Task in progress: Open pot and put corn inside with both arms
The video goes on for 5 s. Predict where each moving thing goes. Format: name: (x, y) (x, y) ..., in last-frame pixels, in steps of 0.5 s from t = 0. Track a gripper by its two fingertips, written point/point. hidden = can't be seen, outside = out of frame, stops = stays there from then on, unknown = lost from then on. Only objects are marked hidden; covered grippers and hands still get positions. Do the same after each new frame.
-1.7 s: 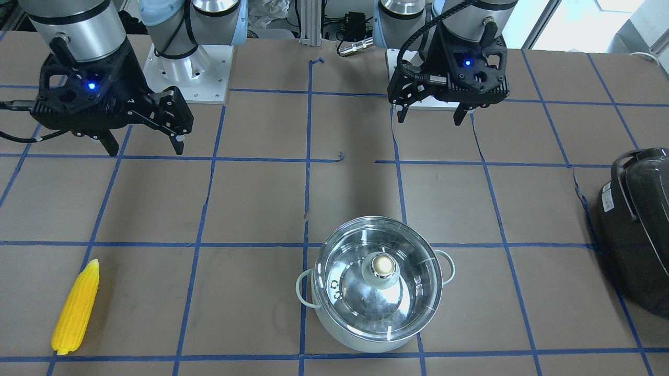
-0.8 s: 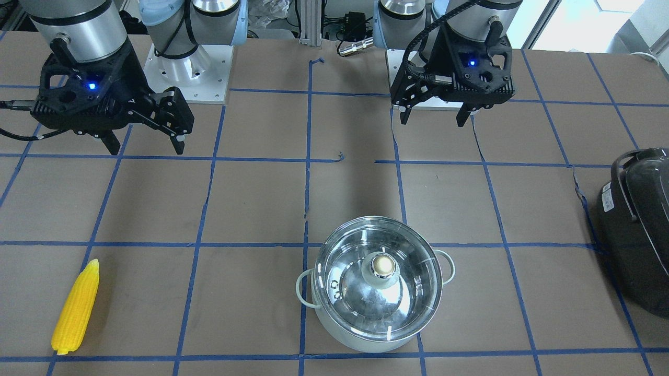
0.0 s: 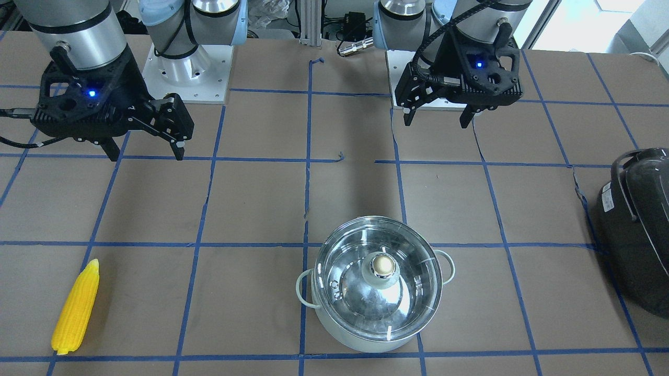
yellow corn cob: (76, 307) (76, 307) (76, 307) (76, 307) (76, 307) (76, 307) (76, 307) (77, 306) (77, 304) (78, 301) (119, 297)
glass pot lid: (378, 276) (378, 276) (378, 276) (378, 276) (378, 276) (384, 276) (394, 276) (416, 276) (474, 272) (533, 269) (520, 261)
robot's left gripper: (459, 126)/(407, 124) (461, 126)/(410, 124) (461, 165)/(409, 165) (446, 254)/(394, 258) (409, 277)/(362, 278) (400, 276)/(359, 276) (392, 269)/(367, 269) (430, 270)/(403, 270) (517, 275)/(491, 273) (551, 267)/(529, 262) (524, 255)/(505, 251)
robot's right gripper: (180, 157)/(120, 158) (174, 162)/(114, 163) (150, 179)/(91, 177) (119, 230)/(63, 226) (93, 283)/(44, 277) (83, 312)/(41, 305) (89, 320)/(48, 315) (93, 319)/(52, 316) (97, 314)/(67, 314) (91, 307)/(72, 307) (123, 293)/(106, 295)

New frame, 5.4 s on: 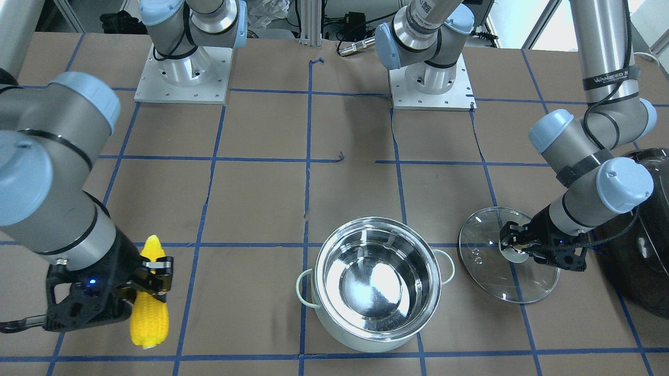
yellow corn cob: (151, 295) (226, 291) (301, 287) (376, 283) (379, 284) (374, 285) stops
robot's left gripper: (530, 254)/(501, 247) (564, 229)/(520, 217) (561, 163)/(509, 155) (513, 127)/(464, 127) (493, 126)/(445, 128) (478, 140)/(427, 137) (481, 143)/(429, 139) (484, 141)/(431, 137) (487, 139)/(435, 136) stops
robot's right gripper: (184, 296)/(164, 301) (280, 292)/(260, 293) (367, 272)/(349, 271) (391, 284)/(373, 283) (391, 284)/(366, 283) (400, 278)/(352, 277) (328, 271)/(276, 274) (186, 215)/(129, 214) (173, 136)/(112, 136) (189, 127)/(129, 131) (181, 129)/(121, 133)

